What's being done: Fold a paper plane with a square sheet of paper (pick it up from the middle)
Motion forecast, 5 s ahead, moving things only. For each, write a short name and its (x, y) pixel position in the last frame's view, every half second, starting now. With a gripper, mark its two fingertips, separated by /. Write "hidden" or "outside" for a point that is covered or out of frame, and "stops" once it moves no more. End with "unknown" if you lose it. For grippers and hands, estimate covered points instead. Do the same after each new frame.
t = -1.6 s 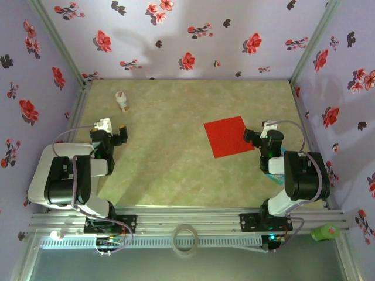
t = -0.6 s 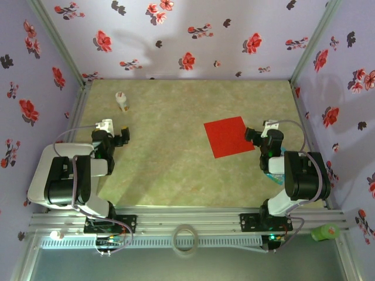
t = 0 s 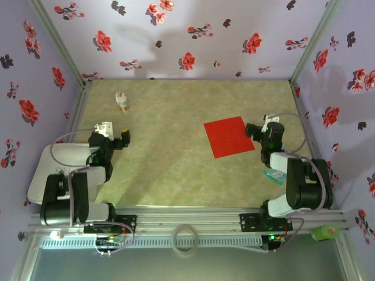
red square paper: (229, 136) (229, 136) (228, 137) (227, 137) (213, 146) (200, 153) (196, 152) (188, 151) (185, 152) stops
robot's left gripper: (104, 130)/(124, 129) (100, 123)/(119, 115) (112, 129)/(128, 120) (117, 143)/(132, 133) (120, 142)/(134, 132) (125, 136)/(138, 126) (136, 138)/(148, 130) (146, 141)/(159, 135) (160, 139)/(175, 138) (172, 147)/(188, 149) (172, 146)/(188, 148)
robot's right gripper: (252, 125)/(271, 128) (254, 124)/(270, 136) (231, 139)/(243, 149) (225, 133)/(235, 141) (210, 144)/(220, 152) (202, 135)/(212, 142) (203, 144)/(213, 150) (189, 144)/(197, 151) (205, 129)/(215, 139) (213, 142)/(224, 152) (211, 142)/(225, 154)

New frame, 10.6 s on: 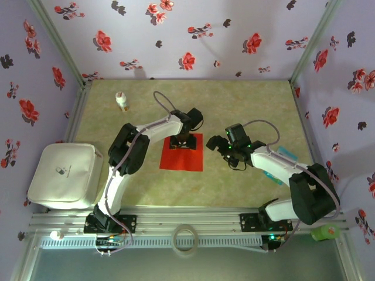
red square paper: (182, 152) (182, 152) (185, 150) (189, 148) (197, 145) (200, 148) (199, 152) (195, 154) (194, 154) stops
robot's left gripper: (177, 148)/(190, 149) (179, 148)/(187, 148) (184, 145)/(189, 145) (187, 144)/(192, 143) (193, 140)/(198, 138) (197, 141)/(201, 138) (194, 150)/(198, 147) (186, 153)/(194, 150) (181, 150)/(190, 148) stops
robot's right gripper: (210, 146)/(225, 158) (212, 145)/(227, 157) (215, 146)/(230, 159) (216, 146)/(231, 158) (224, 134)/(240, 146) (224, 137)/(239, 148) (218, 141)/(230, 152) (216, 144)/(228, 153) (211, 147)/(224, 155) (205, 149)/(212, 154) (207, 150)/(212, 153)

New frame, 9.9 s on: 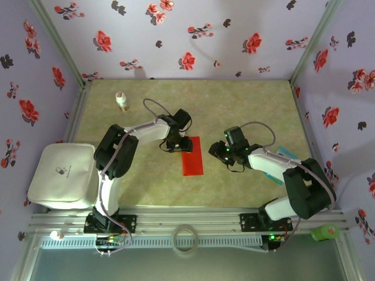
robot's left gripper: (179, 152)/(188, 152) (179, 152)/(187, 152) (179, 152)/(188, 152) (179, 152)/(188, 152) (179, 152)/(188, 152) (179, 152)/(188, 152) (179, 152)/(188, 152) (179, 152)/(188, 152) (177, 150)/(188, 150) (170, 147)/(181, 144) (177, 153)/(186, 150)
robot's right gripper: (211, 151)/(217, 156) (211, 151)/(217, 156) (211, 152)/(217, 156) (211, 152)/(217, 156) (209, 154)/(214, 158) (208, 155)/(211, 157) (198, 153)/(198, 153) stops

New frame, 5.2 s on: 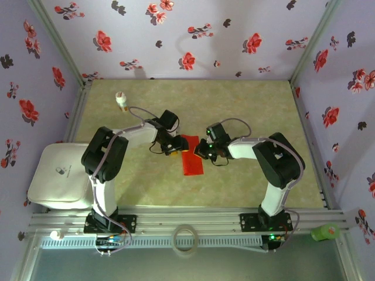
robot's right gripper: (195, 153)/(196, 154) (195, 153)/(196, 154) (216, 144)/(218, 145) (218, 150)/(220, 152) (217, 150)/(219, 152) (216, 150)/(219, 152) (215, 150)/(218, 153) stops

